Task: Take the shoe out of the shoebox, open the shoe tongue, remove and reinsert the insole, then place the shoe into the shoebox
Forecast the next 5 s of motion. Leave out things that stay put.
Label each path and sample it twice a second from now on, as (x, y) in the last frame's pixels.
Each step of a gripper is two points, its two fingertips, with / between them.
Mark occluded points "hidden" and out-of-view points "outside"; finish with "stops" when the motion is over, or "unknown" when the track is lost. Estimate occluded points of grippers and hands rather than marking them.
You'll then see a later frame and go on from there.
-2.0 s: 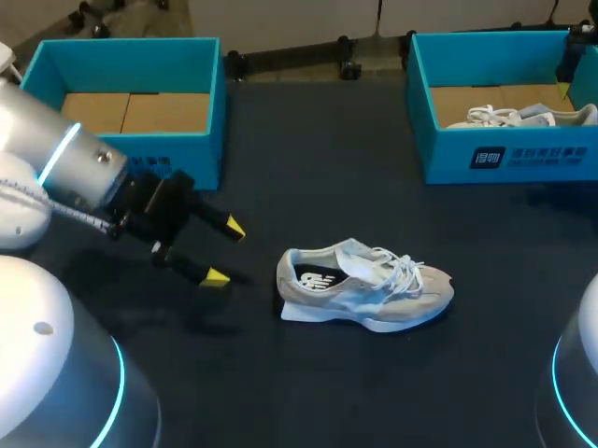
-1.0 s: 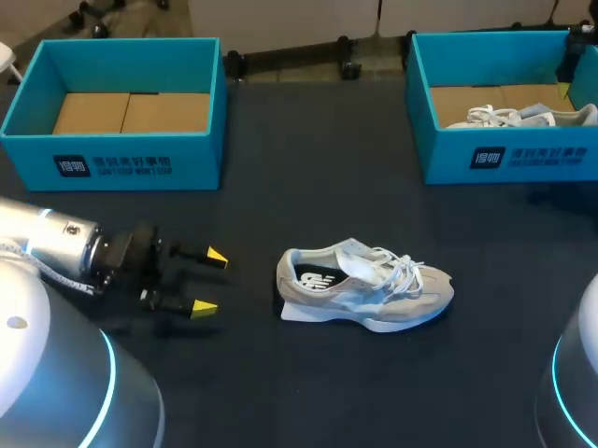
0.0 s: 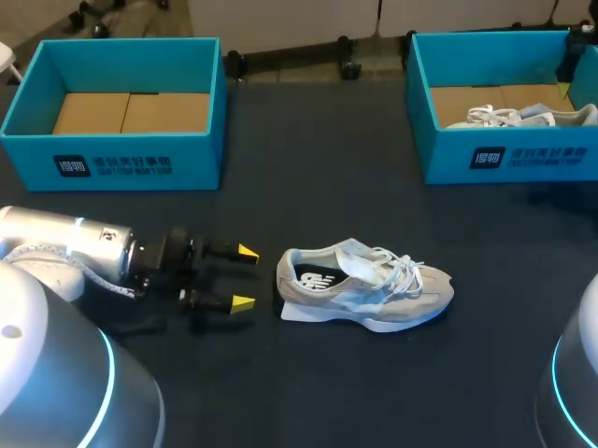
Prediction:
robot's left gripper: (257, 262)/(253, 301) (266, 262)/(263, 300) (278, 262)/(273, 299) (289, 264)/(284, 302) (297, 266)/(293, 304) (304, 268)/(302, 306) (312, 271)/(310, 309) (314, 274)/(313, 308) stops
robot's right gripper: (563, 99)/outside (563, 99)/outside (563, 99)/outside (563, 99)/outside (563, 99)/outside (563, 99)/outside (563, 99)/outside (563, 99)/outside (563, 99)/outside (549, 98)/outside (511, 120)/(566, 128)

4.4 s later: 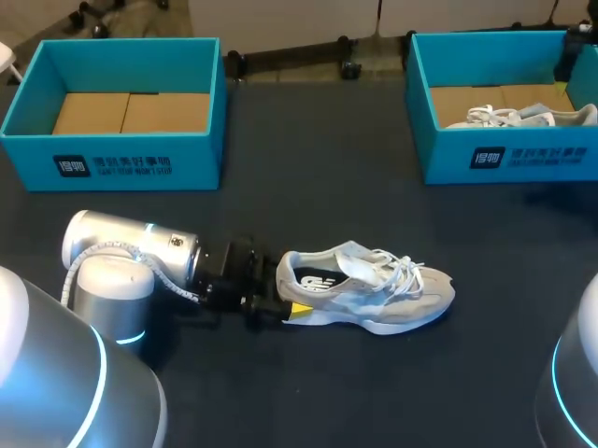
robot's right gripper: (558, 98)/outside (517, 113)/(573, 121) (506, 128)/(563, 136) (442, 163)/(497, 164) (390, 198)/(446, 197) (386, 206)/(443, 203) (346, 235)/(403, 226) (329, 251)/(382, 240) (331, 258)/(379, 243) (325, 271)/(373, 255) (335, 275)/(380, 259)

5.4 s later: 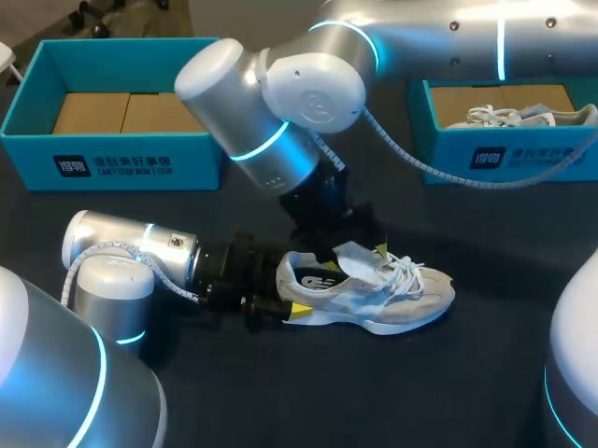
robot's right gripper: (345, 269)/(384, 257) (361, 263)/(384, 257) (355, 259)/(375, 254) (371, 257)/(381, 255) (400, 253)/(402, 253) (424, 259)/(426, 259) (437, 268)/(439, 268) (441, 272)/(454, 276) (440, 253)/(461, 261) (418, 230)/(442, 228) (396, 222)/(397, 222)

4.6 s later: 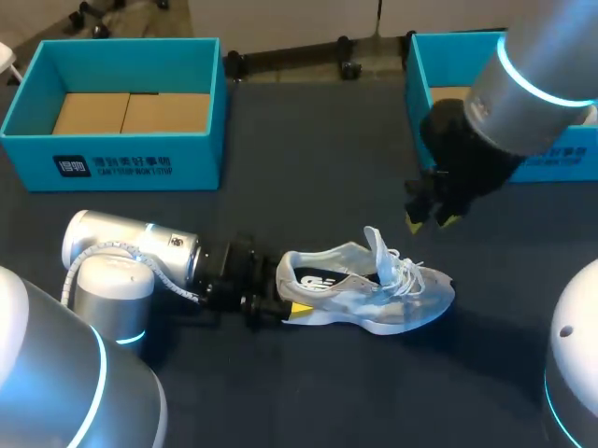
robot's right gripper: (413, 228)/(436, 224) (391, 223)/(391, 223) (362, 219)/(362, 219) (342, 233)/(342, 233) (317, 237)/(317, 237) (302, 257)/(302, 257) (310, 269)/(310, 269) (323, 273)/(323, 273) (332, 281)/(332, 281) (344, 284)/(345, 279) (354, 291)/(357, 275)

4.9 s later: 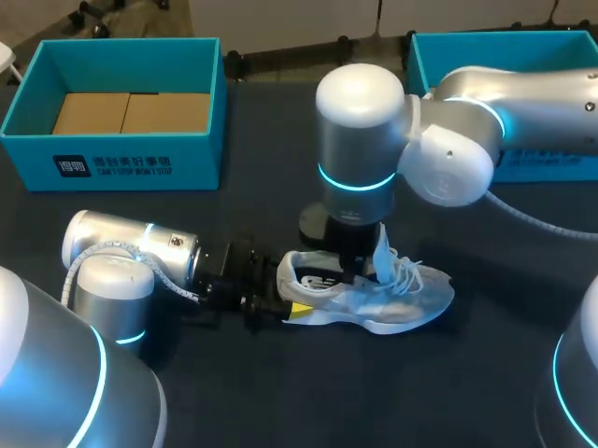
black insole with white logo: (362, 290) (362, 292) (362, 293) (362, 293) (362, 292) (362, 288) (360, 285) (358, 282) stops
robot's right gripper: (353, 289)/(357, 274) (355, 302)/(358, 285) (359, 310)/(361, 301) (355, 305)/(356, 303) (356, 293)/(356, 292) (364, 284)/(364, 284) (372, 278)/(372, 277) (368, 275)/(368, 274) (356, 274)/(359, 257) (350, 265)/(353, 250) (336, 264)/(338, 253)

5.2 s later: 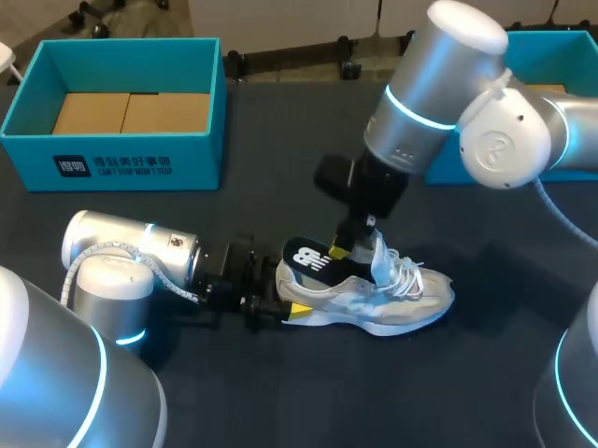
black insole with white logo: (354, 280) (354, 280) (354, 280) (354, 280) (354, 280) (352, 279) (347, 278) (342, 277) stops
robot's right gripper: (335, 256)/(335, 254) (334, 235)/(334, 235) (332, 239)/(333, 227) (330, 250)/(331, 237) (323, 256)/(324, 246) (328, 263)/(328, 260) (323, 257)/(323, 257) (316, 259)/(315, 254) (324, 266)/(322, 256) (325, 275)/(323, 266) (321, 276)/(319, 271)

